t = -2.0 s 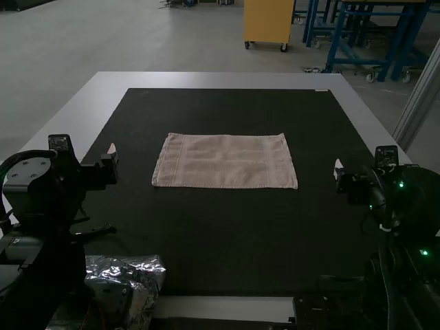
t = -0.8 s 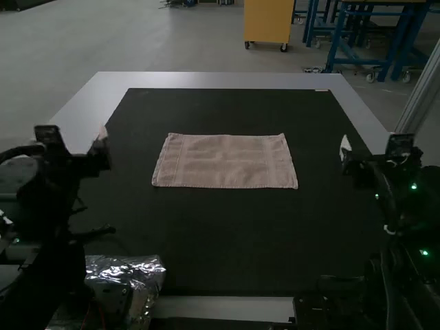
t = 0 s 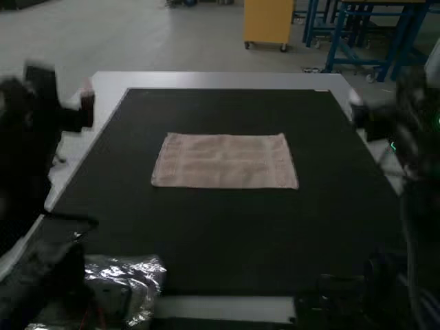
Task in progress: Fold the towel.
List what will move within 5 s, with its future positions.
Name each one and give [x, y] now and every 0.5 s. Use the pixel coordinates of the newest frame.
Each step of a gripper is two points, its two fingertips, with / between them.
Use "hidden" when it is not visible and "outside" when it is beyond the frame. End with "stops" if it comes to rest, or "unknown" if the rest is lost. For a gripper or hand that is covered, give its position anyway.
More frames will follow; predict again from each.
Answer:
robot's left gripper: [34, 76]/[86, 85] [115, 124]/[146, 126] [136, 138]/[163, 136] [143, 142]/[168, 140] [144, 142]/[169, 142] [146, 143]/[169, 145] [165, 144]/[165, 144] [162, 134]/[162, 134] [159, 140]/[159, 140] [152, 145]/[152, 145] [144, 170]/[153, 171]
robot's right gripper: [351, 102]/[400, 83] [321, 147]/[352, 142] [299, 148]/[325, 144] [281, 145]/[304, 141] [277, 146]/[298, 141] [274, 142]/[294, 139] [283, 143]/[283, 143] [287, 139]/[287, 139] [295, 142]/[295, 142] [298, 151]/[298, 151] [292, 172]/[305, 170]

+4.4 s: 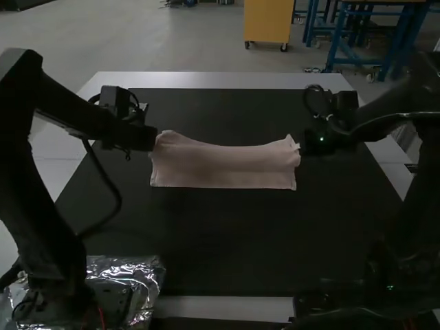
pink towel: [225, 164] [224, 169] [223, 174] [225, 178] [231, 178] [235, 177] [223, 177] [215, 177] stops
robot's left gripper: [154, 142]/[154, 142] [149, 165]/[149, 166] [132, 162]/[160, 163] [128, 155]/[156, 155] [128, 152]/[156, 152] [126, 144]/[155, 145] [126, 143]/[154, 145] [126, 144]/[154, 146] [126, 145]/[154, 147] [126, 146]/[154, 148] [125, 142]/[153, 144]
robot's right gripper: [297, 148]/[297, 148] [297, 170]/[299, 169] [286, 171]/[309, 166] [286, 179]/[302, 175] [308, 175]/[308, 175] [273, 161]/[273, 161] [228, 165]/[228, 165] [208, 161]/[208, 160] [190, 152]/[193, 150] [201, 164]/[201, 164] [199, 176]/[199, 176]

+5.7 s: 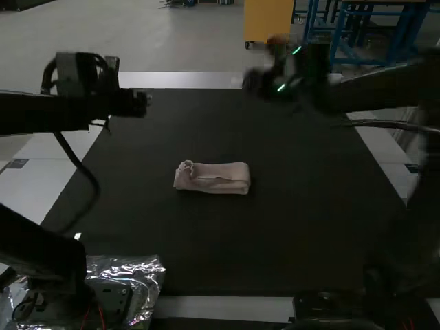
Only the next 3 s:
robot's left gripper: [117, 97]/[148, 100] [97, 48]/[136, 53] [32, 36]/[87, 43] [37, 74]/[90, 81] [80, 131]/[121, 136] [82, 150]/[120, 149] [81, 150]/[119, 148]
robot's right gripper: [230, 89]/[249, 86] [301, 32]/[335, 26] [367, 59]/[421, 46] [361, 92]/[417, 80] [344, 151]/[387, 146] [343, 167]/[383, 162] [341, 167]/[381, 163]

